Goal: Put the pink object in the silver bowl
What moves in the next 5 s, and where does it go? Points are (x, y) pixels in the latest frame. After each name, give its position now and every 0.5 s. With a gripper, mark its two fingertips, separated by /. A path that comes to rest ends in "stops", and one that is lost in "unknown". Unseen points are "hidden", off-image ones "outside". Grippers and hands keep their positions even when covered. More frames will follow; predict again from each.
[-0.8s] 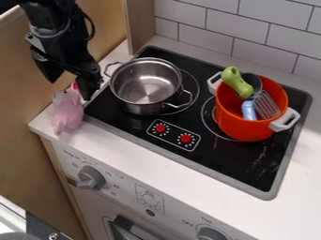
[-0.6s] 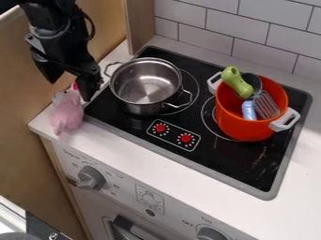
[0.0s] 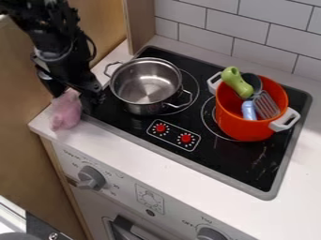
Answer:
pink plush bunny: (68, 109) (66, 111) (65, 114) (45, 103) (18, 75) (22, 60) (37, 51) (68, 49) (90, 49) (109, 49) (129, 50)
black robot gripper: (57, 97)/(88, 114) (58, 102)/(83, 116) (59, 108)/(79, 119) (43, 99)/(61, 110) (18, 75)/(36, 85) (22, 63)/(41, 72) (36, 55)/(55, 63) (62, 54)/(84, 61) (82, 53)/(105, 59) (101, 52)/(124, 58) (119, 52)/(143, 56)

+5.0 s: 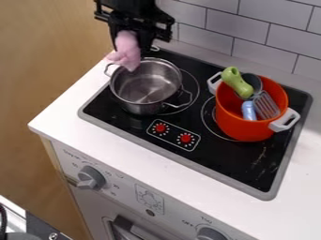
pink plush bunny: (129, 50) (133, 63) (138, 77) (139, 83) stops
black robot gripper: (119, 52)/(143, 56) (115, 52)/(144, 62) (111, 52)/(145, 67) (97, 52)/(134, 69) (77, 52)/(114, 70) (58, 51)/(95, 71) (59, 56)/(98, 75) (66, 61)/(107, 81) (86, 69)/(132, 87) (113, 77)/(164, 93) (137, 83)/(192, 99)

